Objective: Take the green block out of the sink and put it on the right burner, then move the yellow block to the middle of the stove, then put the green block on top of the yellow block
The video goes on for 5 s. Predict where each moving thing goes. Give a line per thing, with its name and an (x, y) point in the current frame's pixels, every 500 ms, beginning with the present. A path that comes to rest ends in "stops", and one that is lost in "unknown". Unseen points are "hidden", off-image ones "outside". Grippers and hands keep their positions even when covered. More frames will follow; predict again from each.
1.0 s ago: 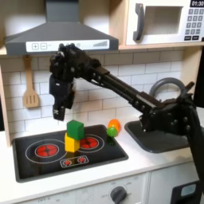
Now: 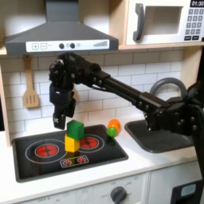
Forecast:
gripper: (63, 118) (64, 118) (63, 118) (64, 118) (63, 118) (59, 112) (54, 118) (47, 134) (62, 143) (80, 146) (102, 139)

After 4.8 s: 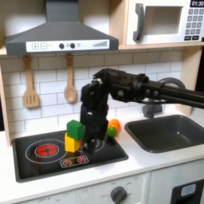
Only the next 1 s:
gripper: (94, 142) (110, 135) (110, 135)

